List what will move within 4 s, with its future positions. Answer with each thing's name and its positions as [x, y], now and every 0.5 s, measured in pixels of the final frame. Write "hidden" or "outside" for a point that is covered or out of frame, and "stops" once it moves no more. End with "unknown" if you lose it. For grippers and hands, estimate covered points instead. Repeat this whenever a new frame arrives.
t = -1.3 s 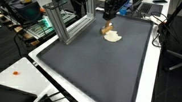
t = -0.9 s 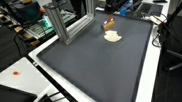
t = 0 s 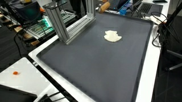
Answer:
wooden dough roller: [104, 6] [97, 2] [90, 3] [87, 5] [85, 5] stops

